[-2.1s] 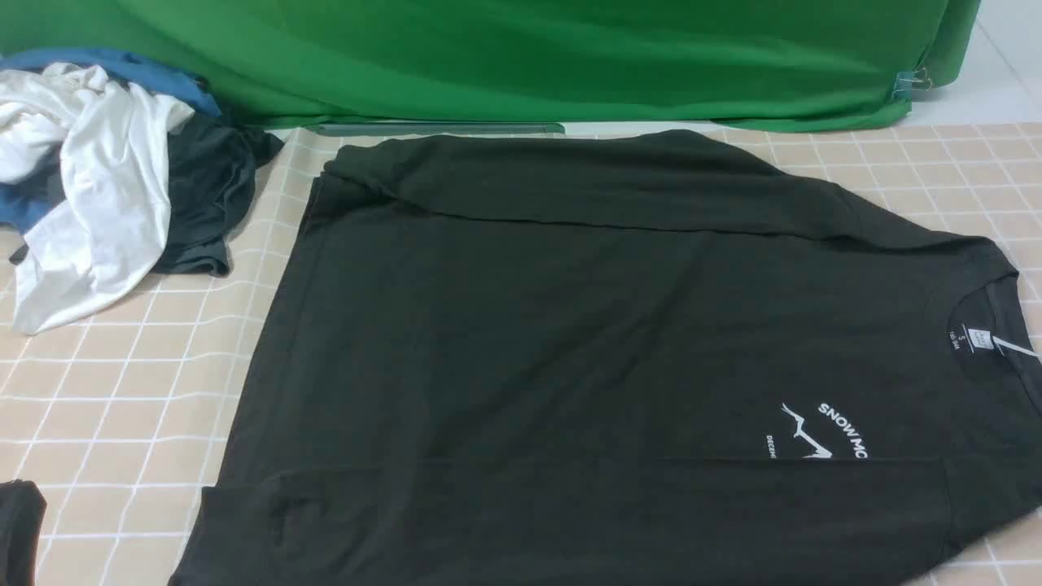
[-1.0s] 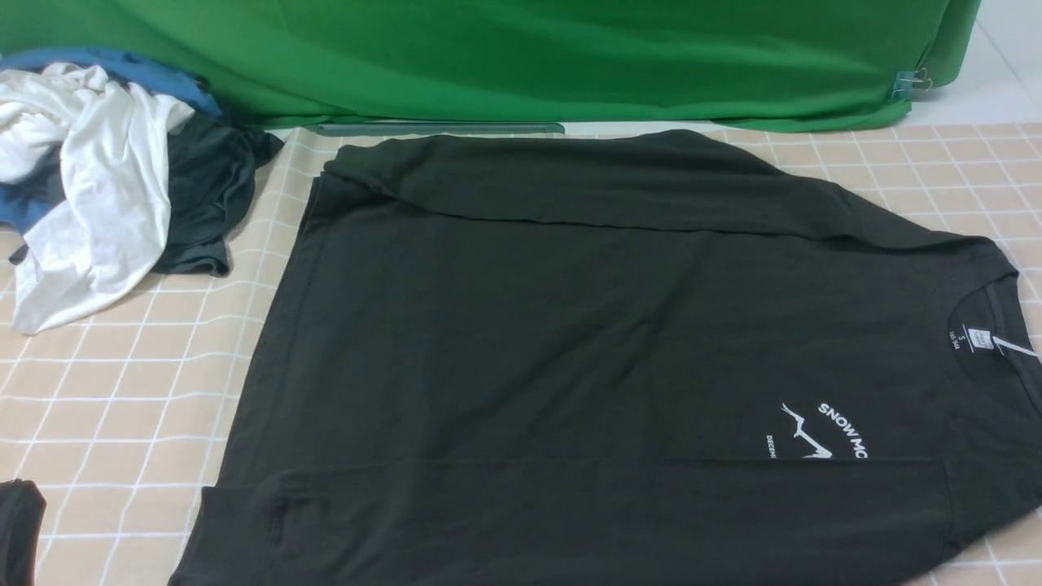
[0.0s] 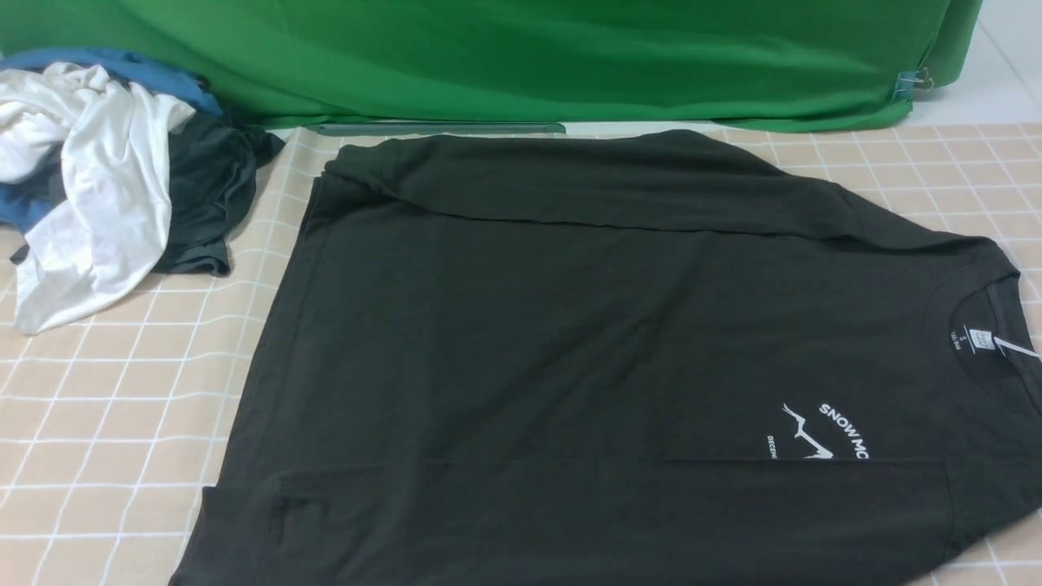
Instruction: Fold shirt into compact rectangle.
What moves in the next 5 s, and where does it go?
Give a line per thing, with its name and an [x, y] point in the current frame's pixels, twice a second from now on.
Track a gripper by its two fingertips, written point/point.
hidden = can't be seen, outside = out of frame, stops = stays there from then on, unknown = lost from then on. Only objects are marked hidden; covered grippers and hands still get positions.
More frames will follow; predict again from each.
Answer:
black long-sleeved shirt: [615, 368] [615, 368] [615, 368] [615, 368] [615, 368] [611, 364] [602, 356] [596, 349] stops
robot's left gripper: outside [173, 453]/[176, 452] [205, 479]/[218, 480] [200, 496]/[246, 499] [218, 494]/[223, 494] [225, 310]/[230, 310] [253, 230]/[257, 230] [270, 208]/[274, 209] [254, 189]/[284, 196] [430, 364]/[432, 364] [580, 484]/[620, 512]
robot's right gripper: outside outside [992, 297]/[998, 296] [990, 274]/[995, 272] [989, 274]/[996, 272] [989, 258]/[996, 257] [965, 270]/[972, 268] [947, 289]/[953, 287] [965, 288]/[973, 285] [1019, 428]/[1033, 428] [892, 409]/[945, 404]

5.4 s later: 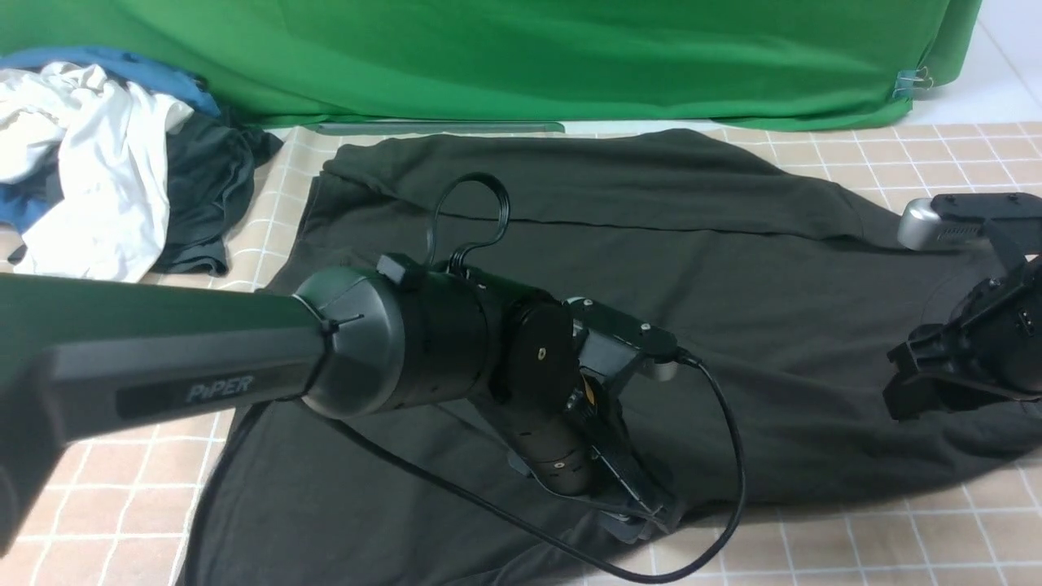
black long-sleeved shirt: [596, 348] [596, 348] [599, 353] [606, 363] stops
robot's left gripper: [593, 504]/[651, 544] [634, 529]/[649, 540] [657, 559]/[661, 562] outside [617, 570]/outside [424, 321]/[426, 322] [327, 283]/[329, 283] [335, 174]/[364, 176] [348, 194]/[396, 192] [357, 182]/[400, 169] [369, 188]/[380, 183]
robot's right gripper: [890, 404]/[944, 399] [889, 397]/[942, 393] [889, 394]/[942, 389] [915, 392]/[974, 387] [909, 449]/[990, 438] [939, 455]/[951, 453] [949, 419]/[967, 416] [982, 454]/outside outside outside outside

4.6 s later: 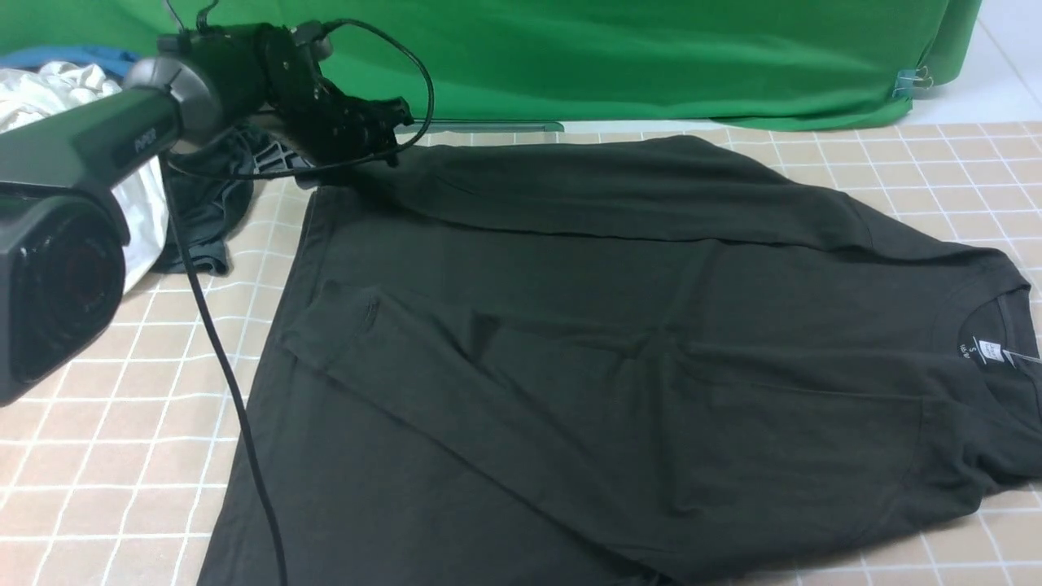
robot's left gripper: [360, 182]/[401, 167] [373, 185]/[378, 183] [345, 128]/[349, 128] [301, 249]/[306, 249] [278, 347]/[288, 348] [243, 240]/[295, 246] [310, 305]/[353, 313] [303, 352]/[305, 353] outside outside outside
robot's right gripper: outside outside outside outside outside outside outside outside [991, 477]/outside [978, 465]/[1035, 462] [965, 470]/[1030, 469]

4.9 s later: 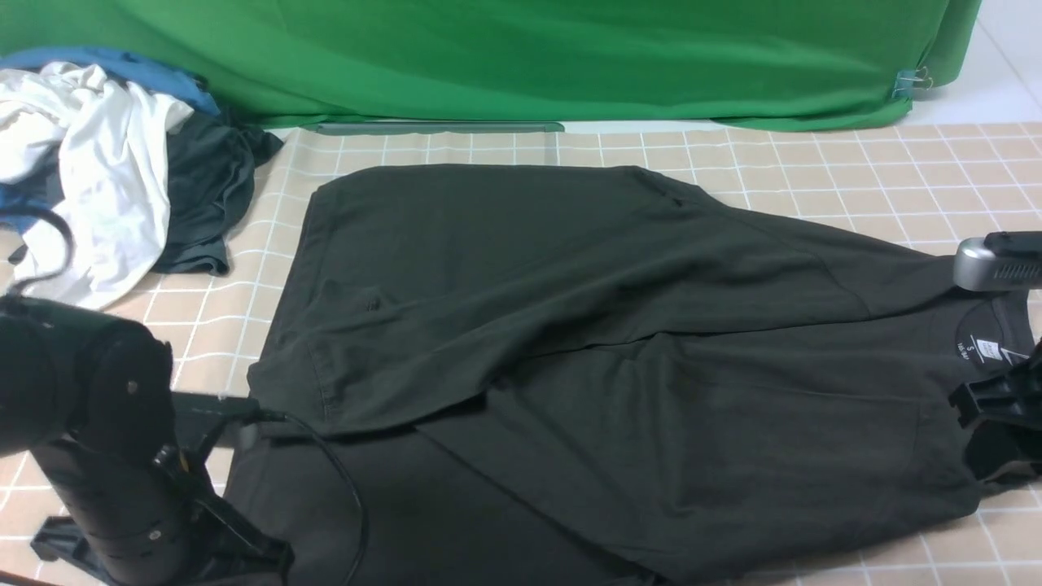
black long-sleeved shirt: [602, 384] [602, 384] [602, 384] [619, 394] [622, 397] [622, 399] [625, 384] [633, 329] [633, 285] stops
robot's left gripper: outside outside [198, 582]/[200, 583] outside [220, 551]/[223, 551] [222, 552]/[225, 553] [255, 503]/[258, 503] [279, 222]/[281, 221] [354, 133]/[356, 132] [342, 142]/[355, 141] [398, 184]/[401, 184]
robot's right gripper: [975, 465]/[1033, 463] [922, 508]/[1004, 509] [953, 521]/[962, 520] [1033, 533]/outside [985, 529]/outside outside/[903, 584] [873, 584]/[879, 577] [887, 360]/[894, 354] [823, 217]/[829, 213] [759, 196]/[789, 178] [682, 230]/[685, 229]

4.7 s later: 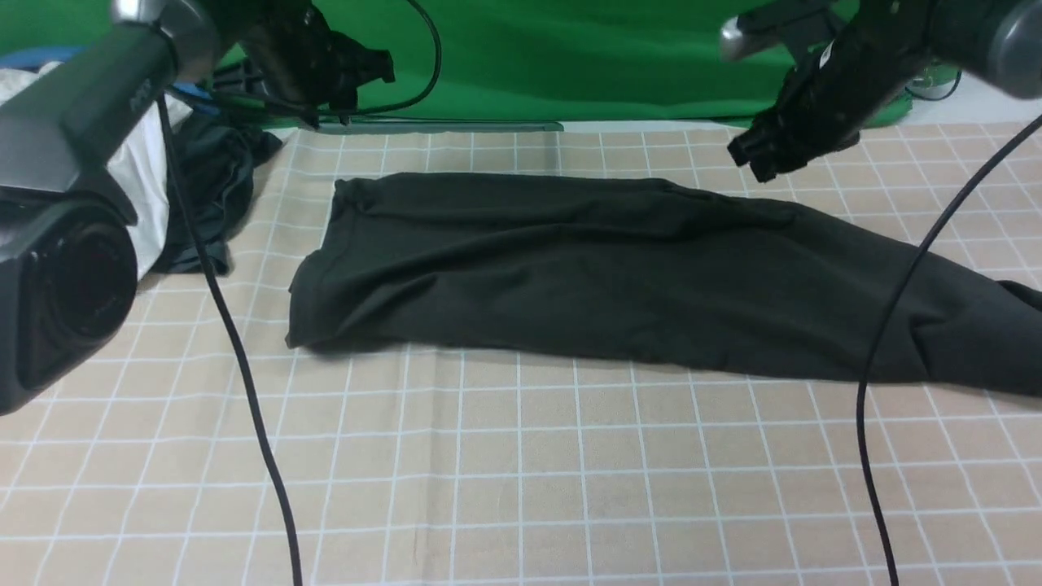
robot's left gripper: [330, 124]/[356, 123] [422, 228]/[423, 228] [386, 205]/[388, 205] [302, 170]/[329, 170] [348, 199]/[382, 199] [357, 111]/[360, 112] [334, 100]/[359, 103] [299, 167]/[301, 168] [334, 324]/[336, 324] stops
robot's right gripper: [756, 174]/[787, 161] [659, 253]/[662, 252] [678, 165]/[682, 164] [673, 119]/[678, 118] [667, 122]/[672, 121] [667, 123]/[673, 121] [687, 101]/[694, 100] [928, 206]/[937, 204] [1031, 262]/outside [1002, 302]/[1021, 304] [1036, 232]/outside

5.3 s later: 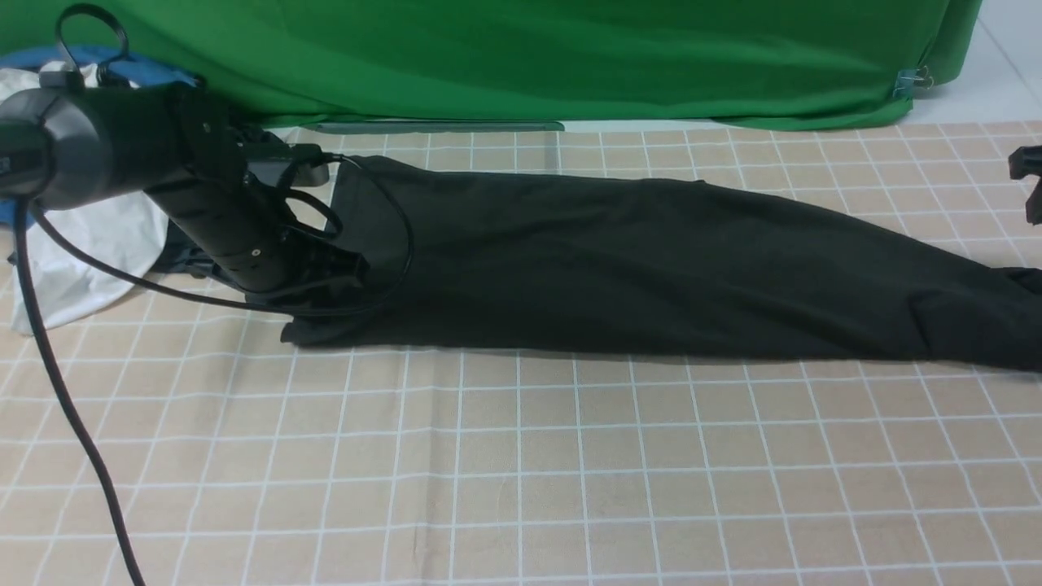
black long-sleeved shirt: [635, 270] [635, 270] [635, 270] [635, 270] [635, 270] [647, 270] [655, 271] [656, 271] stops
robot's left gripper: [328, 323]/[330, 324] [364, 278]/[366, 279] [396, 280]/[398, 281] [398, 281]/[399, 281] [397, 281]/[399, 281] [398, 280]/[399, 280] [397, 279]/[399, 279] [383, 313]/[385, 314] [376, 332]/[378, 332] [376, 332]/[378, 332] [362, 278]/[364, 278]
robot's right gripper: [1034, 212]/outside outside [1026, 303]/[1032, 305] [1021, 273]/outside [1000, 307]/[1012, 308] outside outside outside [1034, 343]/outside outside outside

